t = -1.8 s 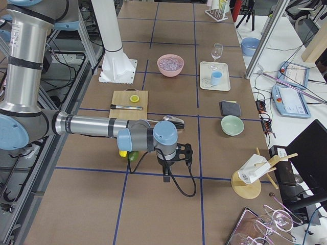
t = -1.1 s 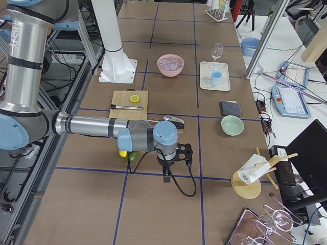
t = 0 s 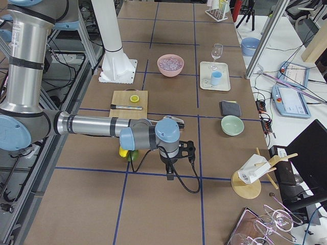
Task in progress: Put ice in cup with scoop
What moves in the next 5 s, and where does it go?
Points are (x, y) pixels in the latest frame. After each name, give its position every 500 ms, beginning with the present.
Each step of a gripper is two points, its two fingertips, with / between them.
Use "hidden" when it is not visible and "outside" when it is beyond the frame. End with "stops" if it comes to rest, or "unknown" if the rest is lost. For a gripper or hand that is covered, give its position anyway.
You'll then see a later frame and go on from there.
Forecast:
robot's left gripper: outside outside outside (203, 7)/(197, 11) (197, 28)/(188, 29) (184, 48)/(174, 48) (181, 56)/(171, 56) (179, 58)/(169, 57) stops
robot's right gripper: (170, 159)/(171, 176) (174, 155)/(176, 173) (180, 147)/(182, 164) (188, 132)/(189, 148) (188, 128)/(189, 143) (184, 120)/(185, 134) (178, 113)/(181, 127) (171, 109)/(172, 122) (164, 111)/(164, 124) (160, 112)/(159, 124) (155, 116)/(154, 126)

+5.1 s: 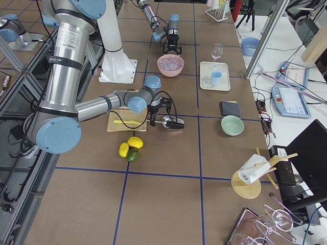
metal scoop: (171, 122) (171, 122) (171, 122) (171, 120) (169, 110) (169, 96) (170, 78) (167, 67) (163, 63) stops
robot's right gripper: (155, 117)/(154, 126) (153, 118)/(152, 125) (153, 120)/(152, 124) (150, 121)/(150, 123) (151, 113)/(151, 115) (155, 105)/(157, 107) (160, 86)/(162, 88) (155, 72)/(157, 73) (151, 68)/(154, 69) stops

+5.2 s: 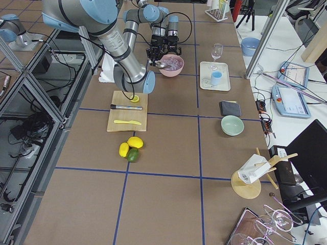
metal scoop: (162, 65) (163, 65) (165, 65) (166, 65) (168, 64) (169, 64) (169, 64) (170, 64) (169, 63) (169, 63) (170, 58)
robot's right gripper: (151, 66)/(154, 67) (152, 65)/(154, 66) (153, 66)/(156, 67) (154, 68)/(156, 69) (155, 70)/(157, 70) (156, 72)/(158, 73) (156, 74)/(159, 75) (157, 75)/(159, 76) (157, 76)/(159, 77) (157, 74)/(159, 74) (158, 70)/(160, 71)

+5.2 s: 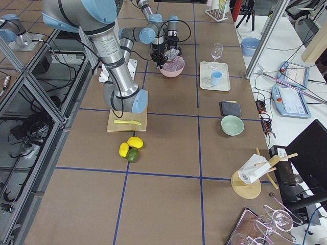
metal scoop: (170, 56) (182, 57) (191, 62) (198, 68) (206, 75) (208, 76) (209, 75) (210, 74) (210, 73) (211, 72) (213, 72)
robot's right gripper: (159, 68)/(162, 68) (170, 67)/(172, 68) (183, 75)/(186, 76) (194, 81)/(197, 82) (196, 84)/(198, 85) (197, 82)/(199, 83) (197, 79)/(200, 80) (200, 77)/(202, 78) (200, 75)/(203, 77) stops

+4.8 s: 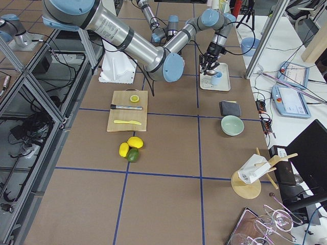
metal scoop: (211, 72) (214, 71) (218, 70) (221, 69) (212, 76) (201, 83) (192, 92) (184, 104) (176, 116) (174, 120) (176, 121)
robot's right gripper: (201, 74)/(204, 75) (201, 73)/(204, 74) (203, 71)/(205, 73) (205, 68)/(206, 70) (196, 75)/(198, 77) (180, 83)/(181, 86) (170, 95)/(171, 98) (163, 110)/(164, 113) (155, 117)/(155, 119) (154, 120)/(154, 122) (156, 121)/(156, 124)

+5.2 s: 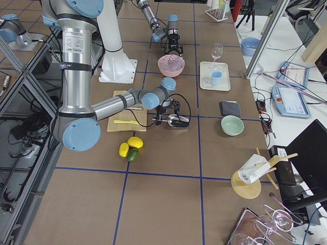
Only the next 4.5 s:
robot's left gripper: (180, 59)/(169, 60) (180, 59)/(169, 60) (180, 59)/(169, 59) (180, 58)/(170, 59) (187, 53)/(177, 54) (197, 38)/(188, 41) (204, 11)/(199, 15) outside/(196, 4) outside/(190, 1) outside
robot's right gripper: (158, 119)/(157, 124) (170, 113)/(170, 125) (182, 126)/(184, 139) (172, 147)/(174, 164) (169, 151)/(170, 169) (168, 154)/(169, 172) stops

